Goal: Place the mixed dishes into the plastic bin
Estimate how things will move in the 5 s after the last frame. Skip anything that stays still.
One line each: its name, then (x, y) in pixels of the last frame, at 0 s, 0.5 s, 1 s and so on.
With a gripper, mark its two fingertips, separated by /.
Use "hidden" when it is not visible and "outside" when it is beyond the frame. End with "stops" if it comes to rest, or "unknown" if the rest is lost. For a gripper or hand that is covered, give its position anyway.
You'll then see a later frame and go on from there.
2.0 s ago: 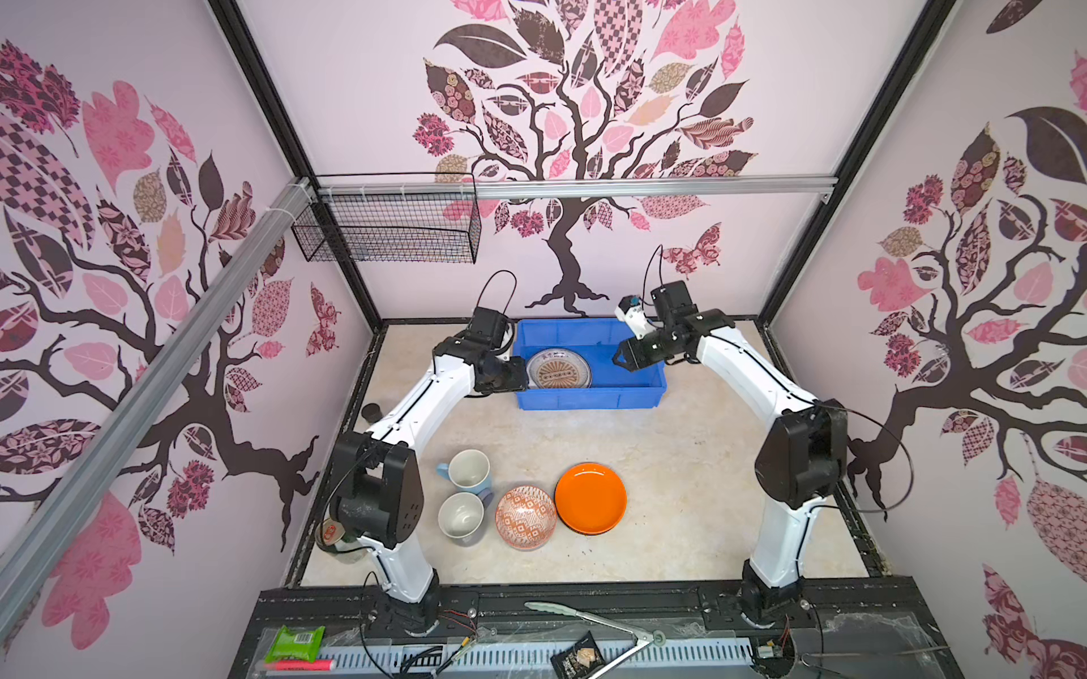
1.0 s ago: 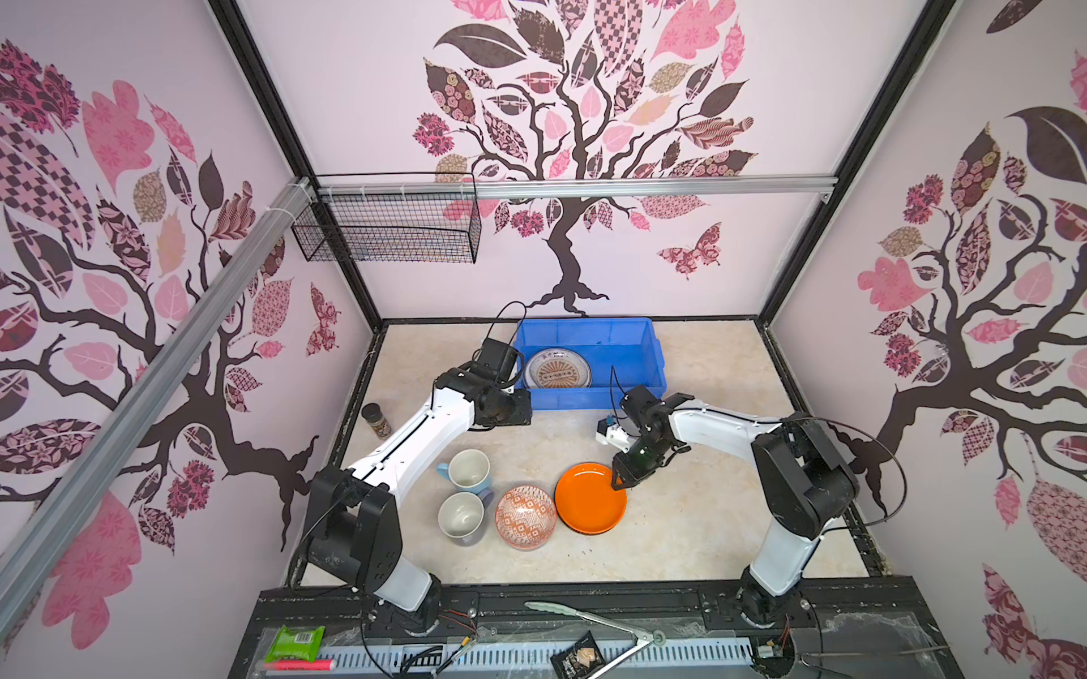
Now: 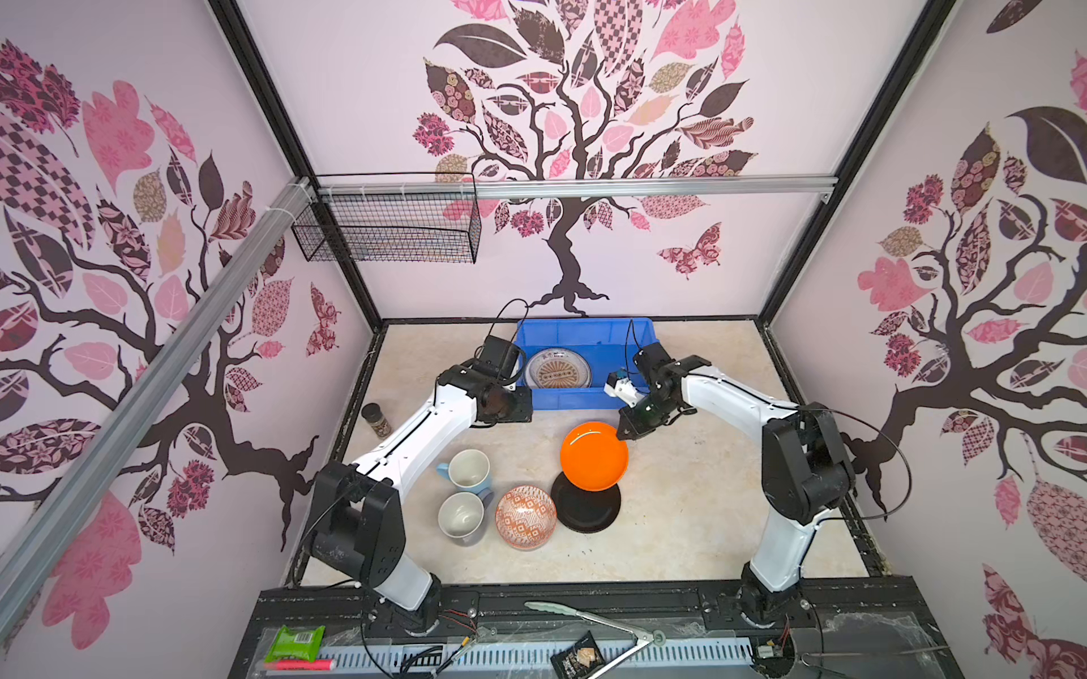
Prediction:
orange plate: (593, 455) (581, 403) (570, 362) (561, 363) stops
left gripper: (533, 396)/(533, 419) (527, 370)/(527, 392) (522, 348)/(522, 369) (522, 343)/(522, 363) (519, 342)/(519, 363) (518, 346)/(518, 366) (521, 354)/(521, 375) (535, 368)/(535, 390) (533, 385)/(533, 407) (527, 390)/(527, 414) (525, 392)/(525, 416)
right gripper: (617, 431)/(620, 438) (607, 383)/(610, 390) (597, 346)/(599, 352) (586, 353)/(588, 358) (578, 358)/(580, 364) (580, 350)/(585, 361) (592, 349)/(599, 361) (606, 429)/(611, 440) (613, 470)/(618, 480) stops

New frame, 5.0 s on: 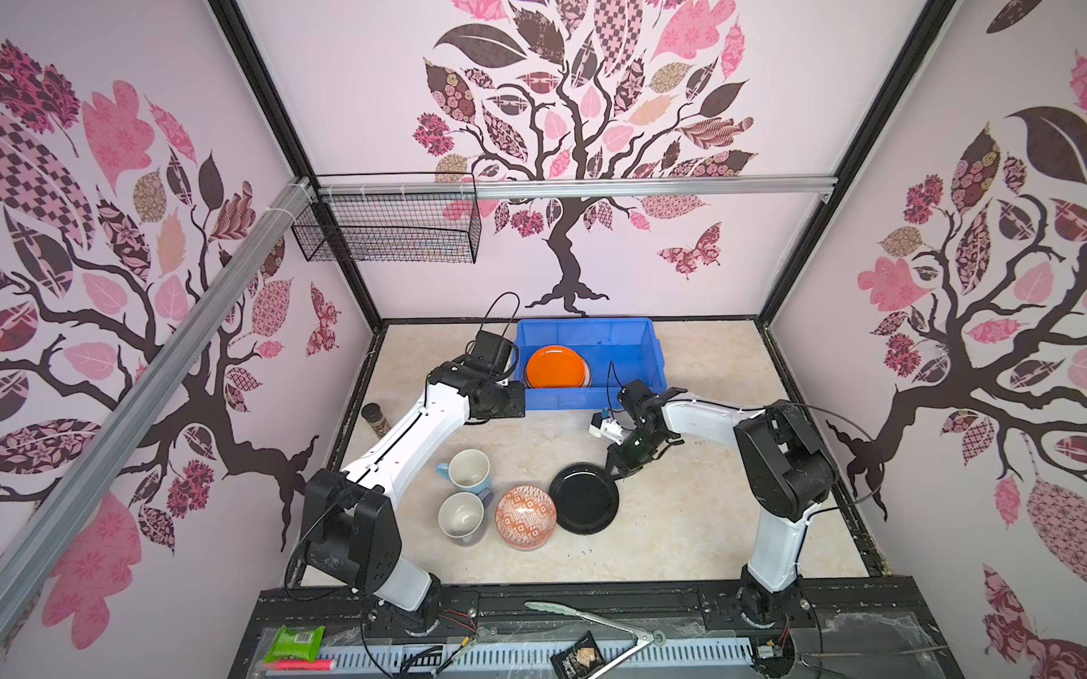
black plate: (583, 497) (579, 465) (573, 396) (564, 360) (556, 359) (554, 365) (554, 368) (554, 368) (556, 371) (560, 386) (563, 405)
blue plastic bin: (589, 363) (589, 363) (589, 363) (589, 363) (589, 363) (589, 363) (589, 363) (589, 363) (590, 366) (595, 382) (598, 402)
white patterned plate: (557, 372) (557, 372) (557, 372) (557, 372) (557, 372) (557, 372) (557, 372) (557, 372) (558, 375) (561, 392) (563, 411)
left gripper: (525, 392)/(525, 416) (513, 382)/(513, 404) (512, 359)/(512, 380) (512, 345)/(512, 365) (510, 342)/(510, 363) (508, 343)/(508, 363) (513, 347)/(513, 367) (523, 359)/(520, 373) (525, 373)/(517, 376) (525, 379)/(518, 382) (526, 384)/(519, 387)
right gripper: (606, 470)/(611, 477) (603, 436)/(608, 443) (599, 373)/(603, 380) (591, 344)/(594, 351) (583, 345)/(586, 352) (577, 351)/(582, 359) (593, 346)/(601, 357) (634, 346)/(643, 355) (652, 366)/(661, 370) (659, 374)/(666, 377) (665, 399)/(673, 404)

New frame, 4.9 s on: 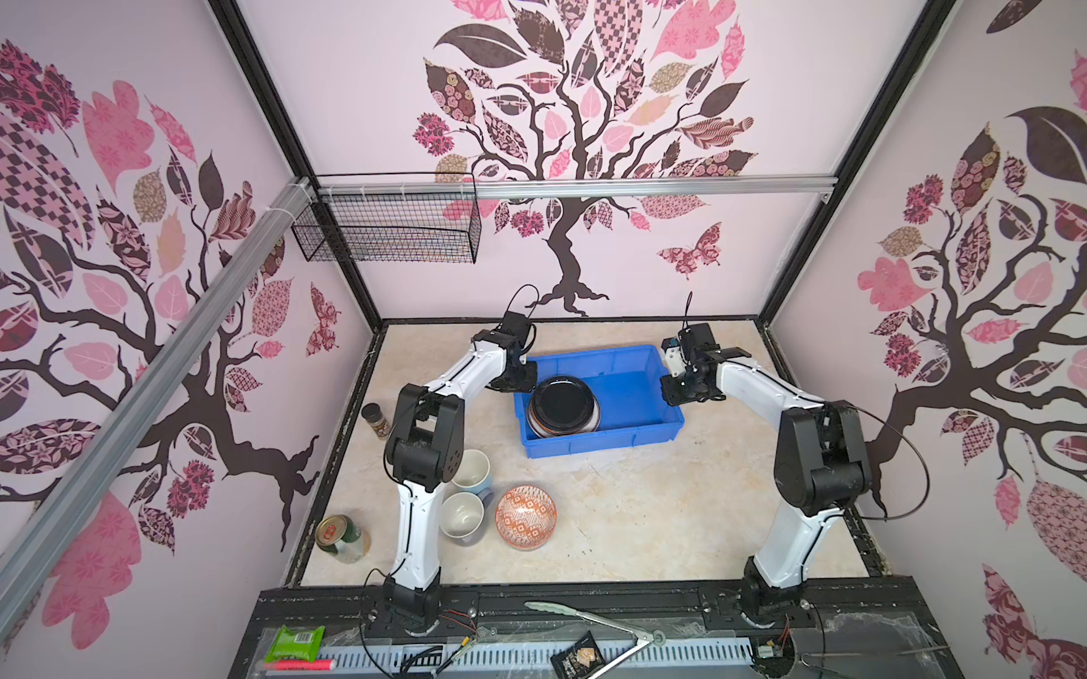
red-and-white patterned bowl: (525, 514) (525, 514) (525, 514) (525, 514) (525, 515) (526, 515) (526, 516) (527, 514) (529, 511) (531, 507) (534, 492)
left gripper: (525, 385)/(518, 389) (530, 377)/(521, 380) (528, 424)/(514, 434) (526, 472)/(506, 488) (524, 494)/(502, 510) (522, 500)/(500, 512) (520, 506)/(498, 514) (514, 509)/(501, 513) (510, 507)/(503, 511) (511, 503)/(504, 507) (514, 490)/(507, 493)
right gripper: (668, 396)/(674, 399) (656, 412)/(668, 423) (649, 427)/(663, 441) (641, 441)/(659, 459) (636, 449)/(655, 469) (631, 453)/(651, 474) stops

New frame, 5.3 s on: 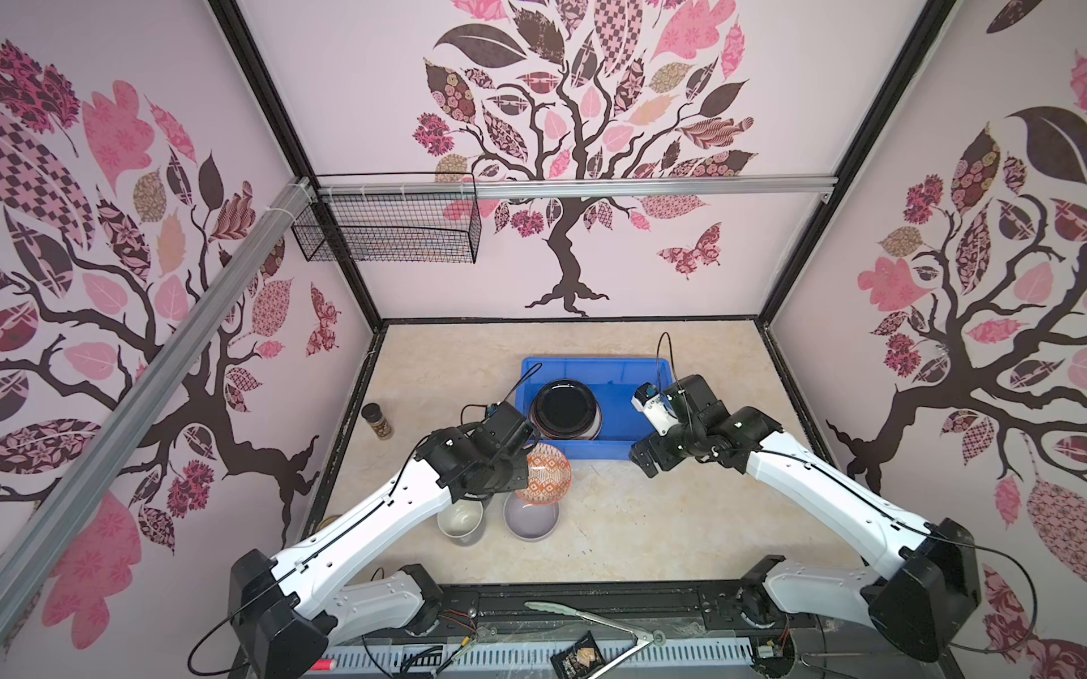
red-and-white patterned bowl: (540, 474) (542, 409) (564, 396) (567, 396) (568, 402) stops
lavender bowl: (532, 511) (532, 511) (532, 511) (532, 511) (532, 511) (532, 511) (532, 511) (532, 511) (532, 510) (542, 483) (555, 437)
left gripper: (520, 474)/(513, 477) (523, 409)/(516, 412) (547, 390)/(540, 393) (549, 389)/(542, 392) (551, 377)/(540, 388) (538, 405)/(528, 425) (521, 480)/(504, 499) (517, 502)/(499, 515) (519, 506)/(504, 512) (522, 482)/(516, 485) (535, 436)/(529, 439)
right gripper: (630, 457)/(650, 477) (632, 453)/(652, 475) (632, 444)/(649, 466) (633, 426)/(648, 448) (632, 417)/(645, 441) (628, 416)/(643, 439) (623, 418)/(640, 442) (623, 420)/(640, 444) (629, 424)/(644, 447) (631, 420)/(646, 444) (634, 407)/(649, 432)

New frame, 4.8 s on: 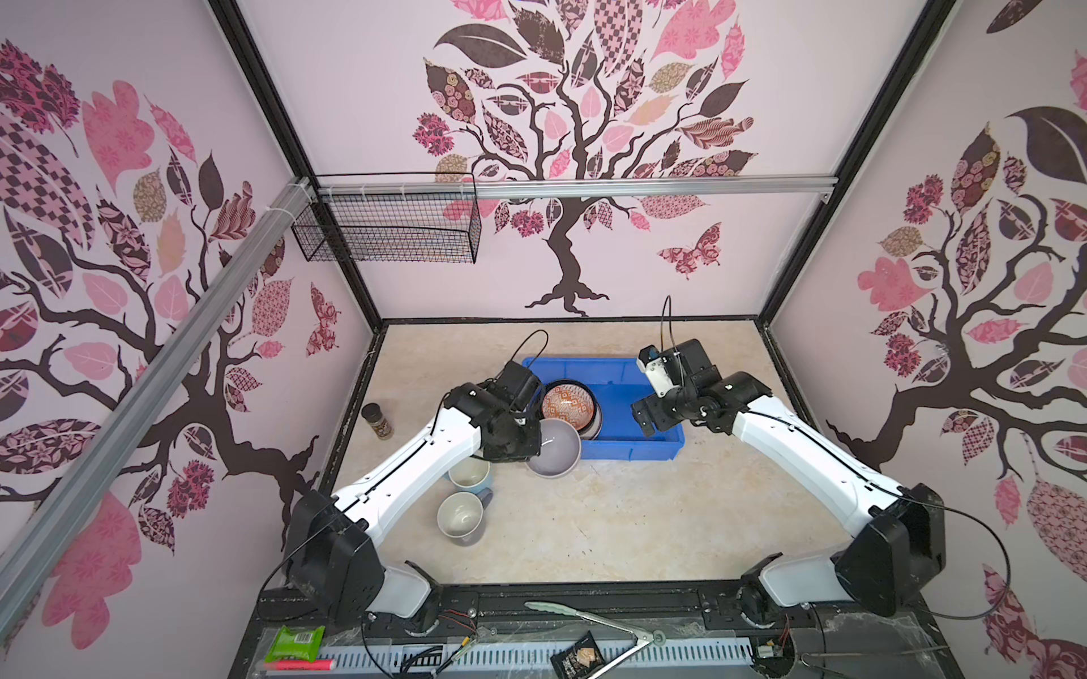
lavender bowl: (552, 446) (560, 422) (566, 403) stops
left gripper: (532, 446)/(525, 450) (541, 419)/(534, 422) (549, 396)/(542, 400) (549, 390)/(540, 394) (550, 382)/(538, 388) (550, 372)/(538, 384) (512, 351)/(511, 368) (475, 357)/(481, 375) (461, 399)/(468, 419) (462, 443)/(456, 458) (465, 460)/(455, 468)
right gripper: (632, 411)/(647, 435) (637, 402)/(651, 427) (641, 393)/(653, 418) (636, 383)/(648, 409) (634, 380)/(646, 406) (634, 380)/(645, 406) (630, 379)/(642, 404) (624, 371)/(637, 394) stops

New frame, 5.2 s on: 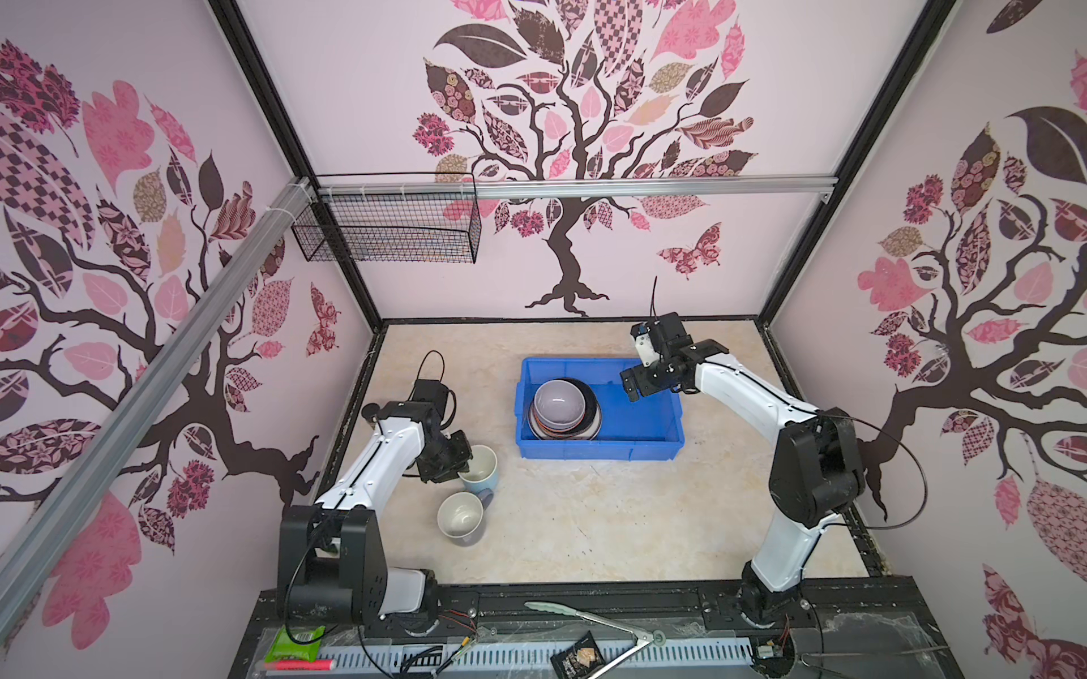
light blue mug: (476, 469) (477, 440) (476, 400) (506, 367) (576, 355) (628, 394) (637, 416) stops
left gripper: (465, 462)/(459, 467) (464, 436)/(457, 441) (462, 397)/(455, 402) (495, 359)/(489, 364) (564, 345)/(557, 350) (618, 382)/(611, 387) (630, 407)/(623, 410) (629, 412)/(622, 416) (635, 416)/(620, 419) (638, 411)/(620, 416) (612, 336)/(604, 354)
right gripper: (620, 377)/(632, 401) (624, 374)/(635, 398) (645, 366)/(653, 391) (653, 363)/(659, 389) (679, 365)/(683, 392) (694, 372)/(697, 401) (696, 382)/(700, 410) (699, 381)/(703, 410) (700, 384)/(703, 412) (695, 385)/(700, 412) (676, 389)/(678, 406)

